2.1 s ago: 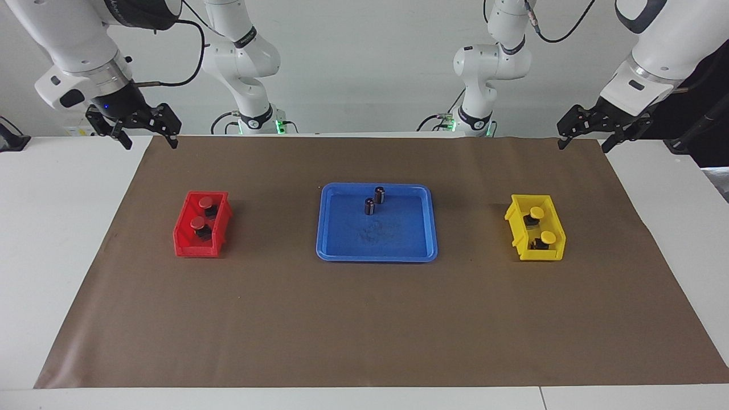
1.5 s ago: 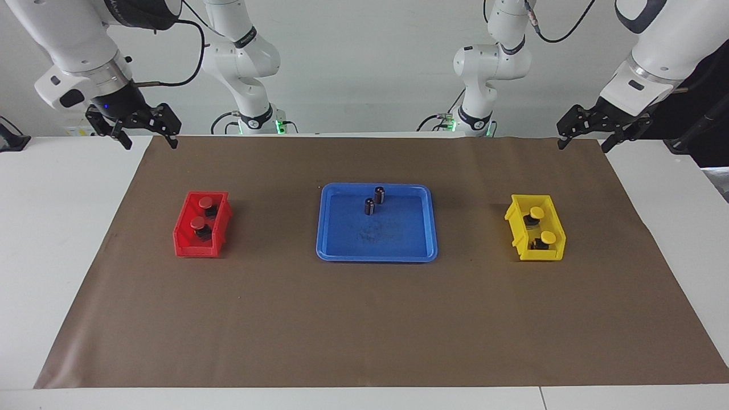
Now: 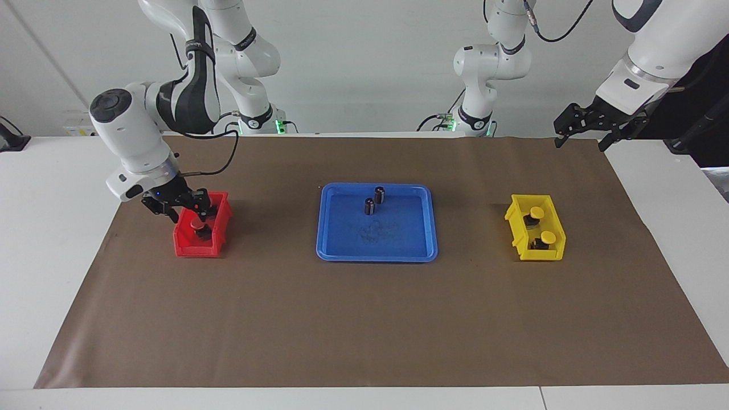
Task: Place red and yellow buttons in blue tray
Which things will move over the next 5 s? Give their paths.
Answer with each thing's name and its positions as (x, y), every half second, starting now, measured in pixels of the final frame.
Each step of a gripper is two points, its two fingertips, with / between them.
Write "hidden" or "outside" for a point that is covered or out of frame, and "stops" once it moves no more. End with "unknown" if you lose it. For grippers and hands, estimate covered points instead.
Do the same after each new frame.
red push button: (200, 227) (200, 227) (200, 227) (200, 226) (200, 221) (273, 225) (367, 232) stops
yellow push button: (544, 240) (544, 240) (544, 240) (544, 240) (544, 240) (544, 240) (544, 240) (544, 240) (544, 240) (549, 226) (495, 217)
robot's left gripper: (560, 145)/(601, 147) (560, 145)/(601, 147) (561, 145)/(602, 148) (563, 150)/(604, 152) (555, 192)/(589, 193) (551, 222)/(579, 222) (542, 232)/(567, 231) (537, 238)/(561, 237) (536, 240)/(558, 239) (542, 231)/(556, 230) (498, 209)/(513, 207)
robot's right gripper: (177, 220)/(202, 219) (183, 228)/(207, 227) (186, 228)/(208, 228) (191, 229)/(205, 228) (183, 220)/(198, 219) (285, 225)/(301, 226) (359, 234)/(373, 236) (360, 235)/(374, 237) (356, 234)/(379, 238) (245, 223)/(277, 225) (177, 203)/(203, 201)

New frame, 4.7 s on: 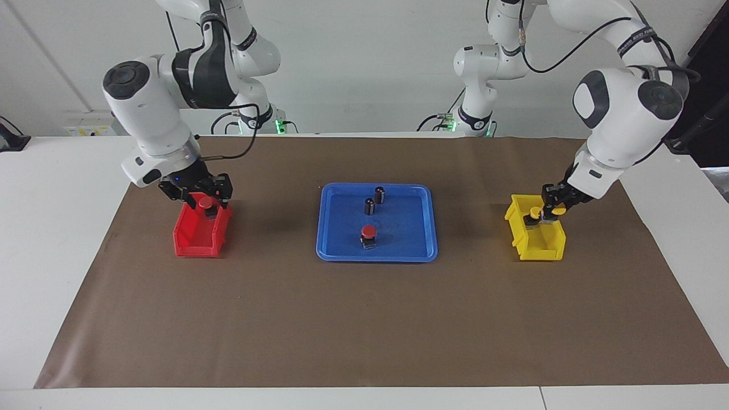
red push button: (208, 206) (208, 206) (208, 206) (208, 206) (208, 206) (207, 207) (230, 209) (292, 219) (331, 227) stops
yellow push button: (554, 214) (448, 219) (413, 227) (396, 231) stops
robot's left gripper: (547, 209)/(562, 208) (440, 219)/(454, 217) (397, 226)/(410, 224) (387, 232)/(406, 229) (431, 207)/(465, 205) (528, 202)/(562, 202) (534, 210)/(557, 209) (530, 214)/(553, 214) (527, 217)/(550, 216) (530, 218)/(549, 217) (531, 213)/(545, 213)
robot's right gripper: (192, 206)/(220, 205) (178, 205)/(202, 203) (186, 211)/(207, 209) (193, 210)/(213, 208) (197, 208)/(216, 206) (200, 209)/(213, 207) (208, 204)/(224, 202) (299, 220)/(314, 220) (329, 228)/(343, 228) (325, 232)/(342, 232) (271, 226)/(307, 230)

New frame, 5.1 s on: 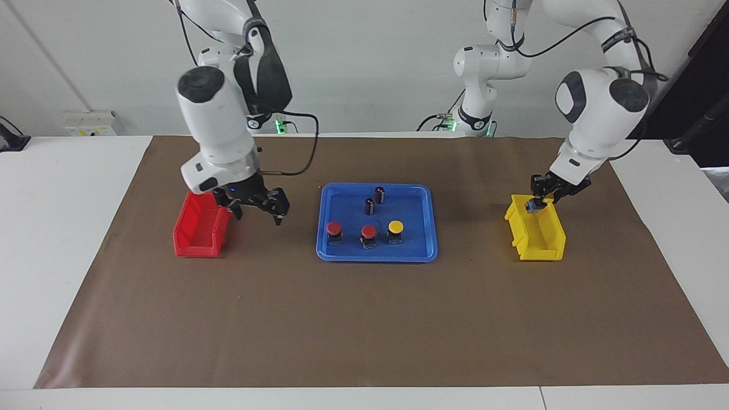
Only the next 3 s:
yellow push button: (536, 203) (467, 207) (430, 216) (420, 227) stops
robot's left gripper: (538, 203)/(552, 202) (454, 201)/(468, 199) (426, 219)/(439, 217) (416, 228)/(429, 226) (414, 231)/(433, 227) (417, 219)/(448, 213) (498, 183)/(535, 184)
robot's right gripper: (242, 217)/(278, 222) (144, 159)/(185, 162) (128, 158)/(169, 161) (134, 157)/(174, 159) (138, 159)/(179, 161) stops

